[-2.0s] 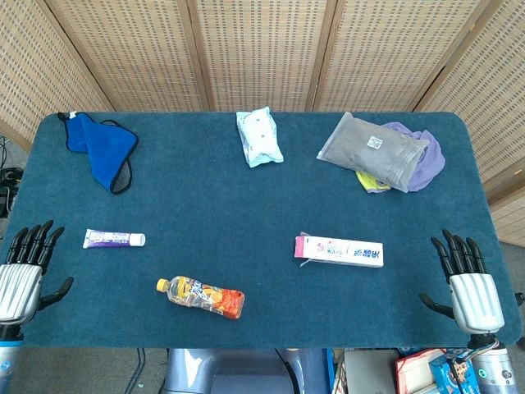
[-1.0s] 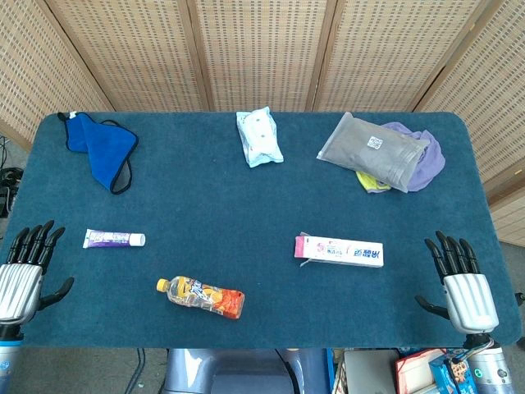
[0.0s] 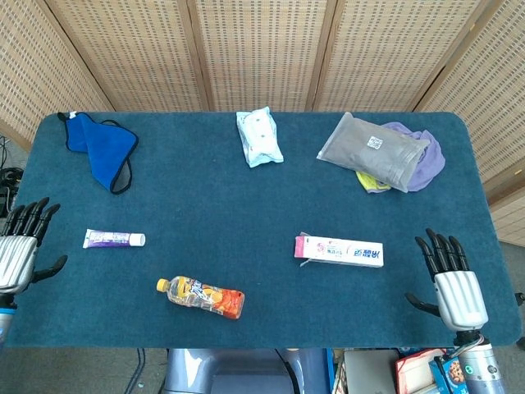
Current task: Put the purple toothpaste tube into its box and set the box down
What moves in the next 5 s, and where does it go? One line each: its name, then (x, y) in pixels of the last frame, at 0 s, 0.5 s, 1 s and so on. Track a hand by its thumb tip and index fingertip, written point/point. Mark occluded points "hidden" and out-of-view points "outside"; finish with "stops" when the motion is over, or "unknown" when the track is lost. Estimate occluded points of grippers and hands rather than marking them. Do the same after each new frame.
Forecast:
purple toothpaste tube: (114, 239) (114, 239) (114, 239) (114, 239) (114, 239) (114, 239) (114, 239) (114, 239) (116, 236) (118, 228) (117, 218)
left robot hand: (66, 256)/(59, 205) (76, 243)/(81, 209) (79, 244)/(85, 217) (86, 247)/(93, 220) (97, 245)/(104, 219) (99, 249)/(107, 223) (104, 250)/(112, 225) (108, 249)/(114, 228) (109, 245)/(113, 227) (111, 237)/(114, 220) (110, 227)/(110, 211)
right robot hand: (406, 294)/(416, 238) (408, 294)/(417, 238) (409, 293)/(419, 237) (409, 292)/(419, 236) (409, 291)/(421, 235) (410, 290)/(423, 235) (411, 289)/(424, 234) (413, 288)/(427, 231) (413, 287)/(426, 231) (412, 287)/(426, 231) (407, 288)/(419, 232)

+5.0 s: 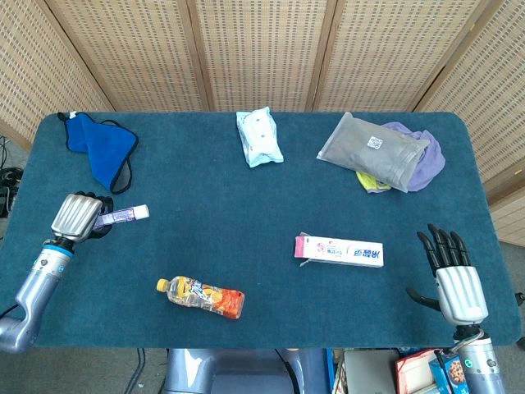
purple toothpaste tube: (116, 218) (112, 211) (114, 212) (116, 213) (115, 216) (119, 215) (135, 219) (161, 228) (170, 230) (180, 235) (187, 240)
white and pink toothpaste box: (339, 250) (339, 250) (339, 250) (339, 250) (339, 250) (339, 253) (326, 253) (307, 251) (295, 251) (286, 248) (283, 246)
left robot hand: (110, 227)/(110, 210) (106, 221)/(105, 204) (107, 221)/(107, 206) (109, 222)/(108, 207) (108, 223)/(108, 209) (112, 223)/(112, 209) (126, 227)/(127, 212) (150, 235)/(154, 219) (158, 237)/(164, 221) (168, 242)/(175, 226) (177, 247)/(183, 231)
right robot hand: (407, 288)/(418, 232) (378, 278)/(378, 221) (349, 273)/(345, 220) (335, 273)/(330, 227) (333, 271)/(331, 236) (331, 267)/(335, 238) (318, 267)/(320, 238) (300, 265)/(301, 235) (290, 266)/(290, 235) (280, 263)/(280, 232) (275, 261)/(277, 229)

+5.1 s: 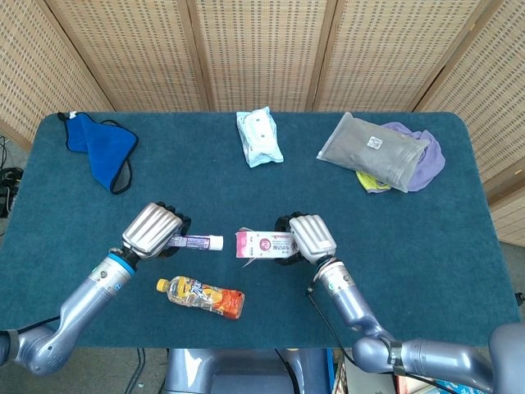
purple toothpaste tube: (189, 241) (201, 244) (207, 244) (208, 245) (203, 248) (209, 248) (211, 250) (218, 252) (223, 251) (233, 253) (240, 253)
left robot hand: (178, 248)/(185, 232) (191, 251)/(196, 235) (198, 251)/(202, 235) (198, 252)/(203, 237) (194, 256)/(198, 240) (202, 256)/(207, 239) (203, 258)/(208, 242) (210, 260)/(214, 244) (216, 260)/(220, 243) (225, 262)/(231, 245) (230, 262)/(235, 245)

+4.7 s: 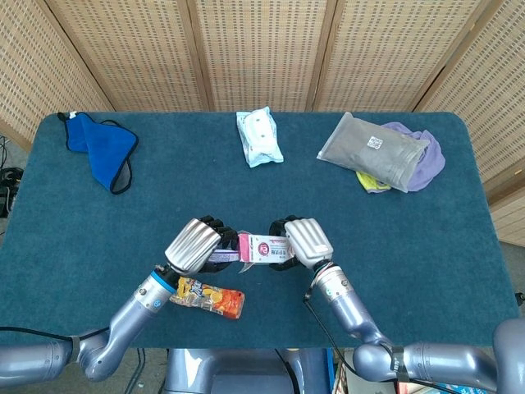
purple toothpaste tube: (237, 254) (241, 253) (245, 248) (250, 244) (256, 237) (277, 215) (326, 205) hidden hidden hidden hidden
white and pink toothpaste box: (284, 250) (282, 250) (279, 248) (285, 244) (289, 238) (313, 228) (344, 221) (363, 227) (379, 238) (399, 260) (384, 272)
left robot hand: (229, 263)/(235, 246) (230, 262)/(235, 245) (231, 254)/(241, 232) (231, 249)/(245, 223) (229, 244)/(244, 220) (222, 236)/(238, 211) (208, 229)/(222, 202) (187, 227)/(199, 200) (165, 228)/(176, 201) (147, 235)/(156, 208) (139, 238)/(146, 211)
right robot hand: (270, 265)/(272, 233) (270, 265)/(271, 233) (270, 264)/(271, 232) (272, 258)/(276, 226) (280, 253)/(288, 221) (302, 241)/(316, 212) (332, 231)/(351, 205) (350, 237)/(368, 210) (366, 249)/(381, 221) (384, 271)/(394, 242) (376, 285)/(382, 241)

